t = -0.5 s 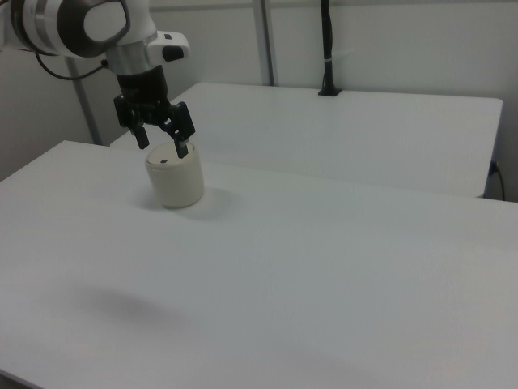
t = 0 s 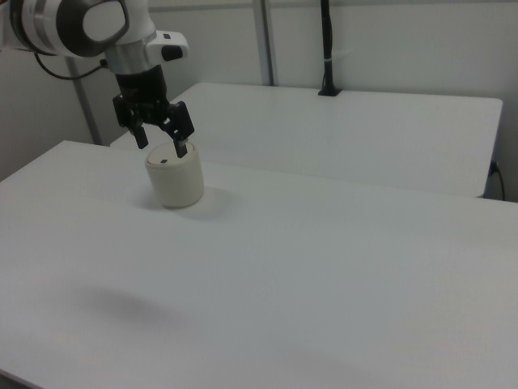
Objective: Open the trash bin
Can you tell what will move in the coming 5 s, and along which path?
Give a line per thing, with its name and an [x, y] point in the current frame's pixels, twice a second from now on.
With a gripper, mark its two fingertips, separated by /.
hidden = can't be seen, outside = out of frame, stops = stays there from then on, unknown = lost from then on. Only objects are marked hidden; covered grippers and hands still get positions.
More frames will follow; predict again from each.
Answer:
gripper: [182, 155]/[147, 147] [182, 155]/[147, 147] [183, 154]/[146, 148] [185, 155]/[145, 151] [178, 159]/[141, 156] [165, 159]/[151, 155] [162, 147]/[161, 147] [162, 149]/[162, 149] [164, 149]/[164, 149] stops

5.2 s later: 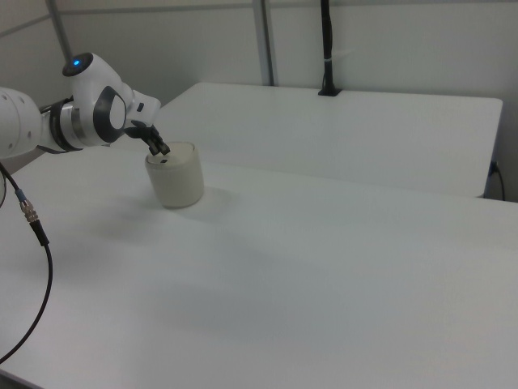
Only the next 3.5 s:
gripper: [168, 151]/[168, 151] [168, 156]/[168, 156] [167, 154]/[167, 153] [166, 125]/[166, 125] [154, 132]/[148, 121] [145, 153]/[124, 136] [176, 152]/[143, 141] [191, 152]/[157, 142]

